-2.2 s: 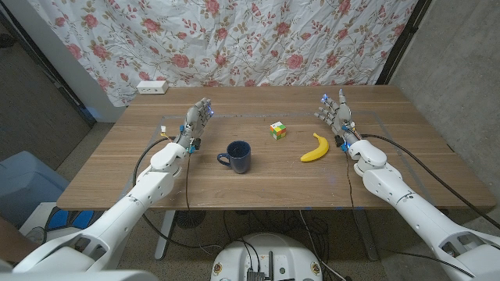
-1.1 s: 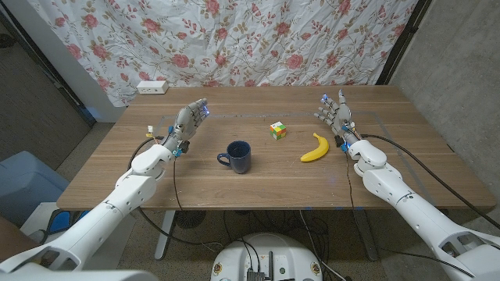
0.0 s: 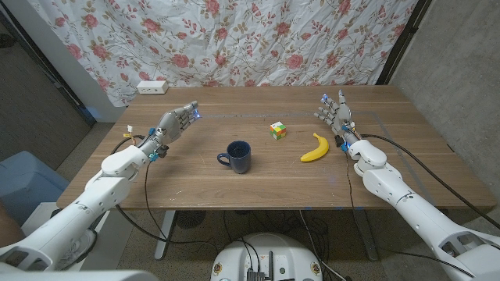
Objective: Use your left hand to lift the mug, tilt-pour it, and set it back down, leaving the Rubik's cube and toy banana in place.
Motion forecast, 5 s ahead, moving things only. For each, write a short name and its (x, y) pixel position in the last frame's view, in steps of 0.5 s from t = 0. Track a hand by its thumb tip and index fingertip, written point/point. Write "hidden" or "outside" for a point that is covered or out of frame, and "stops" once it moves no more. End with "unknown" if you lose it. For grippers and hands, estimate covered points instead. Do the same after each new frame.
left robot hand: (193, 106)/(196, 102) (194, 113)/(199, 107) (195, 121)/(201, 112) (197, 130)/(203, 116) (199, 140)/(209, 124) (203, 149)/(213, 131) (208, 155)/(218, 135) (214, 159)/(223, 138) (220, 158)/(229, 136) (225, 158)/(234, 136) (229, 159)/(237, 136)

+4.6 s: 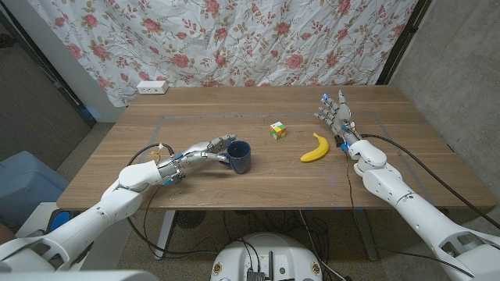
left robot hand: (227, 158)/(235, 136) (230, 160)/(238, 137) (233, 161)/(242, 137) (235, 162)/(243, 139) stops

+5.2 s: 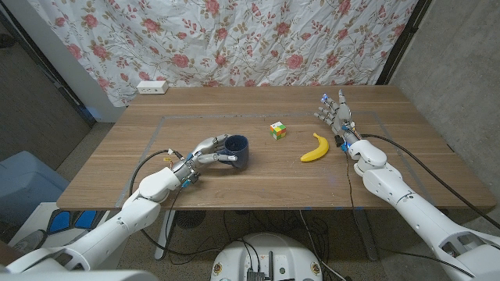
dark blue mug: (236, 151) (231, 148) (227, 145) (223, 143) (223, 141) (224, 139) (225, 138) (226, 137) (226, 139) (223, 142) (221, 142)
left robot hand: (237, 158)/(234, 137) (232, 155)/(227, 133) (228, 152)/(223, 130) (225, 151)/(221, 127) (224, 150)/(222, 126) (224, 149)/(225, 123) (224, 150)/(228, 122) (223, 151)/(231, 123) (221, 152)/(235, 126) (218, 154)/(235, 129) (216, 155)/(233, 131)

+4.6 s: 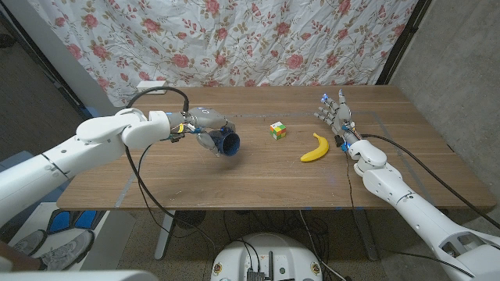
dark blue mug: (223, 142) (220, 142) (218, 142) stops
left robot hand: (218, 155)/(234, 130) (215, 155)/(233, 131) (212, 155)/(231, 133) (210, 155)/(229, 134) (207, 154)/(228, 135) (207, 153)/(228, 136) (207, 152)/(229, 136) (208, 152)/(230, 136) (208, 152)/(231, 135) stops

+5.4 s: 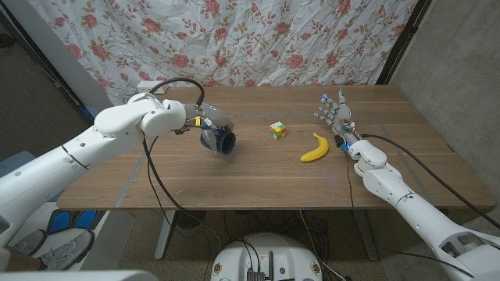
dark blue mug: (218, 140) (220, 139) (221, 137) (224, 137) (226, 138) (226, 139) (226, 141) (230, 142) (234, 142) (236, 145) (237, 147)
left robot hand: (216, 154)/(232, 128) (219, 152)/(231, 125) (223, 150)/(229, 123) (227, 150)/(229, 122) (230, 149)/(225, 121) (231, 147)/(221, 122) (232, 146)/(220, 125) (237, 146)/(224, 127) (240, 146)/(228, 129) (242, 148)/(229, 132) (243, 151)/(231, 134)

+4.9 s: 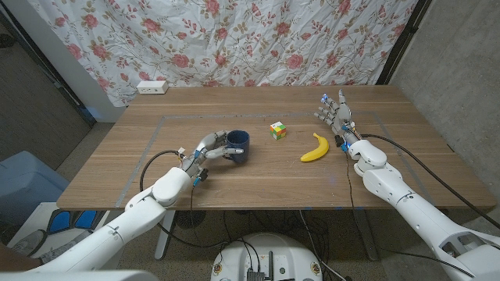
left robot hand: (243, 151)/(231, 133) (243, 152)/(230, 135) (241, 154)/(229, 136) (240, 152)/(227, 136) (237, 149)/(224, 133) (237, 149)/(224, 132) (237, 148)/(224, 131) (234, 144)/(225, 126) (228, 136)/(222, 121) (221, 127)/(216, 115) (215, 119)/(211, 111)

